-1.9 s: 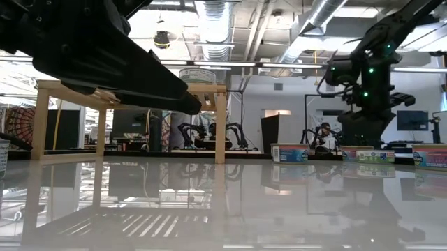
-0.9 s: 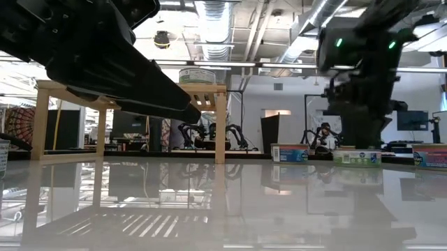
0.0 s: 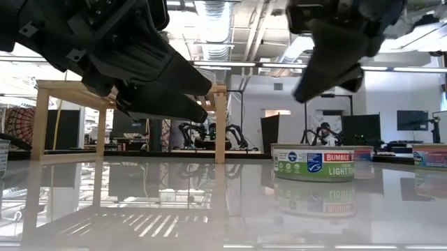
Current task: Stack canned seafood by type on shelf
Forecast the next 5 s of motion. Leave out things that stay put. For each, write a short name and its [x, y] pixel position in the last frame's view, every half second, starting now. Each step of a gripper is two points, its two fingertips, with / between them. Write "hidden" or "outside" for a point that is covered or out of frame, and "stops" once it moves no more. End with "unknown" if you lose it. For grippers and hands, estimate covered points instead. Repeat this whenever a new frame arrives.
green and white Bumble Bee tuna can: [314, 163] [314, 163] [314, 163] [314, 163] [314, 163] [314, 163] [313, 163] [309, 165] [305, 167] [301, 152] [298, 142]
robot's left gripper: [205, 116]/[208, 91] [206, 116]/[209, 93] [209, 120]/[219, 95] [205, 125]/[217, 102] [205, 126]/[217, 105] [205, 126]/[217, 105] [205, 126]/[217, 104] [203, 130]/[216, 107] [202, 144]/[225, 110] [236, 160]/[265, 118] [243, 151]/[270, 109]
robot's right gripper: [303, 100]/[303, 100] [408, 120]/[408, 120] [379, 131]/[379, 132] [350, 121]/[350, 126] [344, 119]/[346, 130] [336, 99]/[340, 120] [337, 116]/[344, 130] [326, 151]/[336, 165] [310, 148]/[312, 152] [312, 163]/[313, 164] [311, 160]/[312, 160]

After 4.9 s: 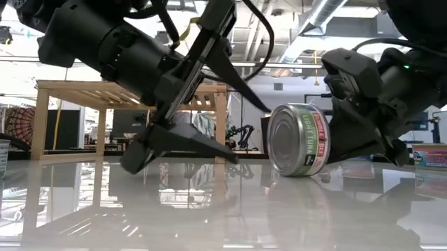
green and white Bumble Bee tuna can: [298, 140] [295, 150] [292, 159] [290, 167] [290, 167] [290, 167] [290, 167] [288, 167] [282, 167] stops
robot's left gripper: [241, 155]/[268, 113] [230, 163]/[259, 126] [170, 141]/[199, 113] [152, 132]/[181, 102] [170, 116]/[197, 85] [171, 114]/[196, 84] [170, 114]/[196, 84] [171, 113]/[197, 83] [172, 113]/[202, 73] [206, 166]/[240, 116] [223, 175]/[261, 130]
robot's right gripper: [311, 161]/[312, 162] [320, 139]/[321, 139] [286, 91]/[287, 92] [417, 151]/[417, 151] [369, 124]/[368, 128] [332, 109]/[331, 124] [320, 109]/[322, 135] [319, 128]/[325, 149] [318, 131]/[325, 146] [322, 131]/[330, 147] [317, 133]/[326, 148]

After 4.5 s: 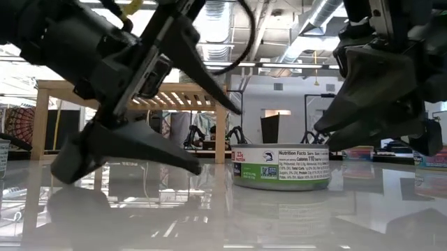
green and white Bumble Bee tuna can: [281, 167] [281, 167] [267, 168] [263, 168] [264, 168] [270, 168] [277, 168] [283, 157] [289, 146] [294, 142] [299, 150]
robot's left gripper: [206, 166]/[240, 116] [223, 175]/[261, 130] [218, 182]/[256, 140] [216, 185]/[256, 141] [217, 187]/[258, 141] [216, 189]/[259, 142] [225, 184]/[268, 131] [231, 176]/[271, 126] [249, 163]/[286, 111] [254, 162]/[286, 118] [261, 157]/[281, 132]
robot's right gripper: [322, 131]/[330, 147] [317, 133]/[326, 148] [291, 157]/[302, 171] [296, 158]/[302, 166] [297, 159]/[302, 165] [301, 163]/[305, 167] [303, 165]/[305, 167] [306, 166]/[308, 168] [303, 161]/[304, 163] [295, 154]/[296, 155] [294, 144]/[295, 145]

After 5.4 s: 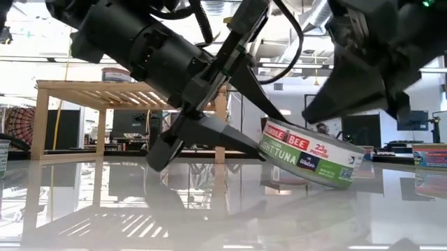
green and white Bumble Bee tuna can: [312, 153] [311, 152] [312, 152] [302, 150] [292, 148] [290, 147] [289, 126] [255, 36] [216, 30] [204, 52] [201, 57]
robot's left gripper: [269, 154]/[287, 132] [269, 157]/[287, 136] [272, 155]/[289, 134] [273, 157]/[292, 134] [268, 166]/[297, 130] [276, 155]/[291, 136] [277, 147]/[291, 128] [252, 15]/outside [208, 42]/[214, 32] [197, 59]/[205, 49] [192, 65]/[201, 54]
robot's right gripper: [306, 118]/[308, 121] [375, 139]/[381, 145] [378, 189]/[379, 191] [339, 177]/[340, 177] [325, 171]/[326, 172] [340, 174]/[340, 174] [392, 149]/[391, 149] [392, 153]/[392, 153] [377, 153]/[377, 153] stops

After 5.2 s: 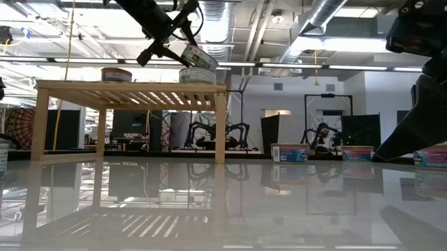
robot's left gripper: [191, 65]/[200, 55] [190, 66]/[200, 55] [180, 75]/[198, 60] [178, 76]/[197, 60] [175, 53]/[192, 34] [141, 21]/outside [53, 51]/outside [23, 97]/[8, 56] [105, 115]/[108, 98] [162, 87]/[164, 70] [164, 89]/[168, 72]
robot's right gripper: [379, 153]/[379, 153] [381, 153]/[381, 153] [381, 153]/[381, 153] [381, 153]/[381, 153] [381, 153]/[381, 153] [380, 153]/[380, 153] [364, 153]/[365, 153] [357, 161]/[358, 161] [357, 171]/[357, 171] [302, 111]/[303, 111] [288, 147]/[289, 147]

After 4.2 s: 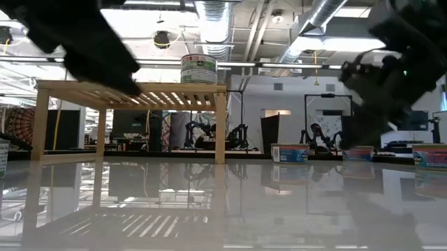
blue and pink Wild Planet can: [290, 153] [285, 153] [275, 154] [261, 156] [253, 158] stops
robot's left gripper: [143, 90]/[141, 69] [164, 89]/[168, 72] [163, 89]/[168, 72] [170, 80]/[178, 61] [176, 86]/[191, 63] [178, 121]/[198, 101] [210, 97]/[228, 69] [204, 109]/[223, 83] [207, 57]/[221, 26] [196, 106]/[214, 83] [195, 108]/[212, 86]
robot's right gripper: [342, 149]/[343, 149] [295, 119]/[296, 120] [282, 158]/[282, 158] [282, 147]/[282, 148] [265, 77]/[265, 79] [347, 128]/[347, 129] [326, 124]/[326, 125] [319, 133]/[321, 139] [320, 131]/[321, 138] [312, 122]/[314, 130] [304, 129]/[308, 138]

